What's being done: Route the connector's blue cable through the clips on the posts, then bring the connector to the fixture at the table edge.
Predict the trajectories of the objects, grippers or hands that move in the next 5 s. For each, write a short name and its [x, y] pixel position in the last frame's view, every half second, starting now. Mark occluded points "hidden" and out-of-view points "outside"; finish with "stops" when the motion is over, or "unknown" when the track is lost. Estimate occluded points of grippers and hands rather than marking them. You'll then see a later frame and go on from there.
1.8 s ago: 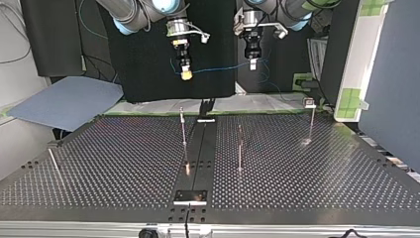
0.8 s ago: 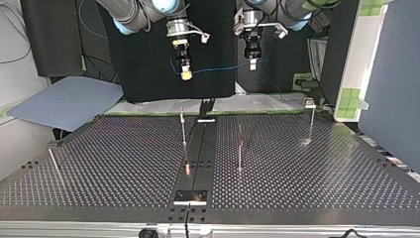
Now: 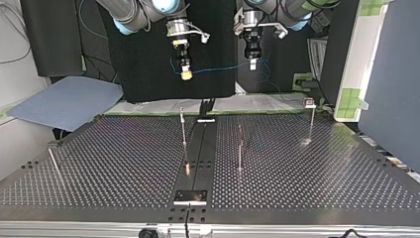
blue cable with connector: [240, 65] [240, 65] [240, 65] [240, 65] [240, 65] [240, 65] [240, 65] [239, 60] [238, 63] [237, 66] [234, 72]
robot's left gripper: [253, 69] [253, 69] [253, 69] [253, 69] [253, 69] [253, 69] [253, 69] [253, 67] [253, 68] [253, 75] [257, 83]
robot's right gripper: [188, 75] [188, 75] [188, 75] [188, 75] [188, 75] [188, 75] [188, 76] [185, 66] [186, 62] [186, 66] [184, 74]

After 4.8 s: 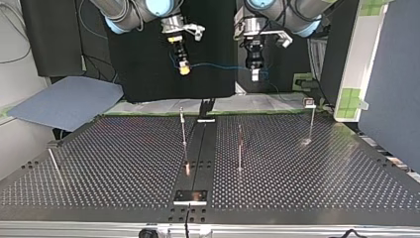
blue cable with connector: [236, 68] [232, 79] [228, 91] [222, 103] [224, 105] [225, 111] [225, 118] [226, 123] [225, 124] [224, 124] [223, 127]
robot's left gripper: [255, 80] [261, 87] [259, 94] [258, 107] [264, 116] [265, 127] [266, 132] [268, 140] [267, 142] [269, 148] [268, 150]
robot's right gripper: [186, 69] [181, 86] [171, 103] [151, 114] [157, 112] [157, 115] [162, 116] [162, 120] [159, 122] [156, 123] [153, 124]

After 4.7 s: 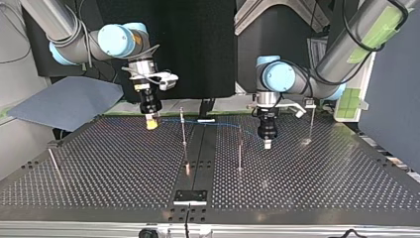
blue cable with connector: [224, 124] [222, 130] [219, 133] [221, 130] [221, 129] [221, 130] [221, 131] [221, 132] [221, 135] stops
robot's left gripper: [268, 148] [268, 151] [265, 153] [267, 160] [268, 160] [268, 160] [268, 160] [267, 159] [268, 151] [257, 135] [253, 126]
robot's right gripper: [155, 123] [150, 125] [145, 130] [151, 135] [153, 145] stops

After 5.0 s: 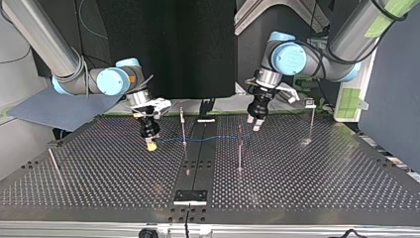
robot's left gripper: [253, 126] [260, 124] [267, 133] [260, 121] [255, 116] [250, 120] [250, 120] [242, 121] [223, 129] [206, 120] [202, 113]

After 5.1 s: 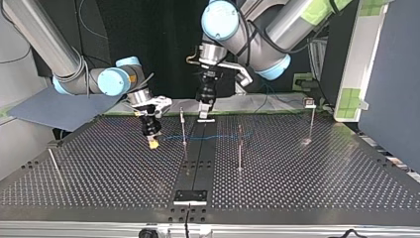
blue cable with connector: [221, 137] [221, 137] [221, 137] [221, 137] [221, 137] [221, 137] [221, 136] [221, 133] [221, 124] [221, 115] [220, 109]
robot's left gripper: [203, 113] [210, 125] [214, 128] [217, 132] [219, 141] [221, 145] [219, 144] [220, 140] [216, 129] [209, 116] [206, 108]
robot's right gripper: [157, 142] [157, 142] [157, 142] [158, 141] [158, 141] [158, 141] [158, 141] [157, 139] [146, 131] [146, 122] [149, 109]

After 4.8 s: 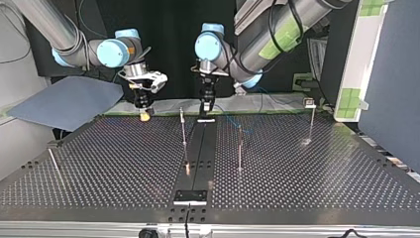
blue cable with connector: [221, 109] [220, 108] [219, 106] [218, 108] [217, 111] [216, 115] [215, 118] [214, 120] [213, 125] [211, 130] [210, 133]
robot's left gripper: [207, 110] [206, 105] [206, 103] [207, 106] [206, 109] [201, 113] [203, 116] [204, 122] [206, 131] [209, 137] [208, 140]
robot's right gripper: [148, 115] [149, 102] [151, 95] [145, 101] [144, 106] [141, 110] [137, 113] [135, 114] [131, 117] [127, 122] [129, 127]

